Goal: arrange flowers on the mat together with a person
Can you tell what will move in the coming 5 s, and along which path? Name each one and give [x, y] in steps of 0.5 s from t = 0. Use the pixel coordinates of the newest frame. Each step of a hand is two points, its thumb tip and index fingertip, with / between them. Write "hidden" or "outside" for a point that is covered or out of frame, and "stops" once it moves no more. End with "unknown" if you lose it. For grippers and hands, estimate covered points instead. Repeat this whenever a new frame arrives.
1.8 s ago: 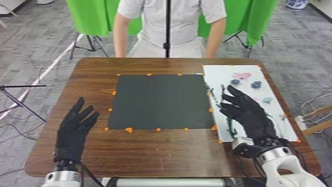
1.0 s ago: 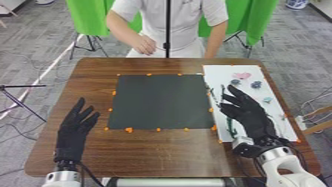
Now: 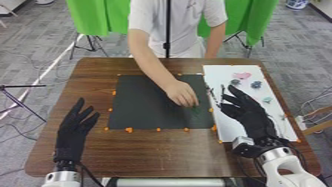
bright green leafy sprig: [195, 105] [167, 109] [138, 113] [133, 114] stops
thin branching sprig with buds: [271, 123] [271, 123] [271, 123] [271, 123] [271, 123] [271, 123] [271, 123] [271, 123] [271, 123] [256, 104] [210, 94]
left black-gloved robot hand: [98, 113]/[92, 107] [97, 112]/[90, 106] [95, 111]/[89, 105] [95, 110]/[87, 103] [93, 107]/[87, 100] [91, 100]/[85, 93] [90, 98]/[83, 90] [90, 100]/[84, 93] [88, 102]/[81, 95] [86, 102]/[79, 95] [83, 102]/[77, 95]
right black-gloved robot hand: [221, 110]/[221, 104] [222, 110]/[222, 105] [223, 110]/[223, 105] [224, 110]/[223, 106] [257, 104]/[254, 91] [283, 104]/[281, 96] [273, 120]/[281, 113] [274, 127]/[280, 123] [277, 127]/[282, 124] [264, 107]/[269, 105] [218, 96]/[223, 93]
person's bare hand: [197, 102]/[193, 106] [168, 105]/[163, 109] [139, 109]/[134, 113] [133, 73]/[128, 76] outside outside outside outside outside outside outside

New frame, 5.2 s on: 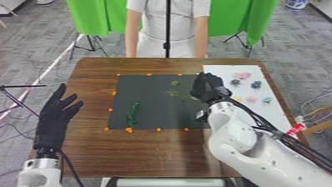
thin branching sprig with buds: [183, 92] [156, 106] [151, 118] [151, 118] [152, 117] [152, 117] [148, 118] [148, 118] [149, 117] [153, 114] [154, 113]
left black-gloved robot hand: [82, 103]/[76, 96] [81, 102]/[76, 94] [84, 100]/[78, 92] [84, 99]/[79, 92] [84, 102]/[78, 95] [84, 104]/[78, 97] [84, 103]/[78, 95] [85, 104]/[79, 96] [86, 104]/[81, 96] stops
right black-gloved robot hand: [191, 93]/[195, 90] [163, 104]/[167, 101] [159, 117]/[161, 112] [157, 117]/[158, 112] [154, 111]/[161, 104] [156, 116]/[166, 109] [153, 119]/[162, 112] [145, 117]/[154, 108] [141, 124]/[150, 110] [148, 119]/[154, 107] [143, 119]/[149, 106]

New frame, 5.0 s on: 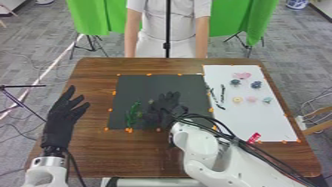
dark green V-shaped sprig: [216, 97] [216, 97] [216, 97] [216, 97] [216, 97] [216, 96] [202, 104] [186, 113] stops
left black-gloved robot hand: [89, 104]/[82, 97] [86, 108]/[80, 101] [85, 111]/[78, 104] [85, 112]/[77, 106] [87, 112]/[80, 105] [89, 112]/[82, 105] [91, 112]/[84, 105] [92, 113]/[86, 105] stops
right black-gloved robot hand: [143, 119]/[149, 106] [139, 108]/[145, 101] [170, 95]/[169, 90] [208, 106]/[208, 100] [217, 104]/[217, 98] [218, 105]/[219, 99] [218, 105]/[218, 100] [217, 106]/[217, 101] [218, 106]/[217, 101] [227, 105]/[229, 96] [229, 103]/[234, 94]
person's bare hand: outside outside outside [131, 52]/[128, 56] [159, 61]/[159, 66] [207, 91]/[205, 95] [201, 103]/[199, 107] [183, 112]/[180, 115] [180, 98]/[176, 102] [140, 41]/[137, 45] outside

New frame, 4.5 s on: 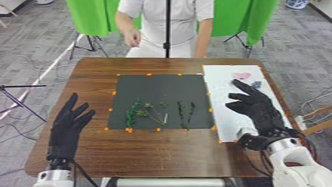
left black-gloved robot hand: [94, 112]/[87, 104] [93, 111]/[87, 104] [93, 110]/[86, 103] [93, 109]/[86, 102] [90, 106]/[83, 98] [83, 100]/[76, 92] [82, 88]/[74, 81] [82, 79]/[74, 71] [79, 85]/[72, 77] [75, 97]/[67, 90] [83, 98]/[76, 91]
right black-gloved robot hand: [227, 105]/[229, 96] [229, 103]/[234, 94] [232, 100]/[239, 92] [232, 102]/[237, 96] [209, 101]/[212, 96] [149, 98]/[151, 91] [126, 103]/[125, 96] [115, 111]/[112, 102] [113, 109]/[109, 97] [120, 77]/[121, 67] [208, 73]/[207, 67]

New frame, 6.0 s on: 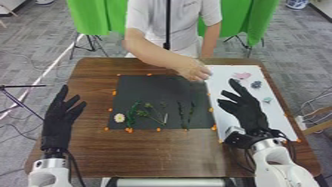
small pink flower: hidden hidden [137, 88] [135, 96] stops
light blue flower: [267, 100] [267, 100] [267, 100] [267, 100] [267, 100] hidden hidden hidden [244, 99] [241, 99] hidden
left black-gloved robot hand: [85, 103]/[78, 97] [87, 104]/[80, 98] [88, 106]/[81, 99] [89, 108]/[83, 101] [91, 108]/[84, 101] stops
right black-gloved robot hand: [219, 105]/[218, 100] [218, 105]/[218, 100] [218, 104]/[217, 99] [217, 104]/[216, 99] [217, 104]/[216, 99] [245, 96]/[247, 87] [252, 100]/[256, 91] [258, 103]/[266, 95] [259, 99]/[263, 94] [259, 96]/[267, 87] [234, 103]/[238, 93]
person's bare hand: [211, 73]/[208, 78] [181, 77]/[178, 83] [151, 81]/[148, 87] [137, 93]/[135, 99] [144, 37]/[142, 42] outside outside outside outside outside outside

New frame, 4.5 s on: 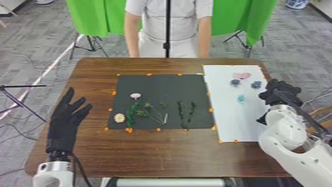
light blue flower: [241, 99] hidden hidden hidden hidden hidden hidden [143, 110] stops
left black-gloved robot hand: [91, 105]/[85, 98] [91, 105]/[84, 98] [89, 106]/[82, 99] [83, 106]/[76, 99] [82, 105]/[75, 98] [85, 103]/[77, 96] [86, 103]/[78, 96] [83, 106]/[76, 98] [84, 105]/[77, 98] [88, 107]/[81, 100] [87, 107]/[80, 101]
right black-gloved robot hand: [259, 96]/[267, 87] [234, 103]/[238, 93] [234, 100]/[237, 96] [208, 93]/[211, 89] [136, 92]/[135, 86] [136, 105]/[133, 97] [137, 106]/[132, 96] [149, 89]/[146, 78] [190, 83]/[187, 76] [216, 94]/[213, 89] [223, 103]/[221, 98]

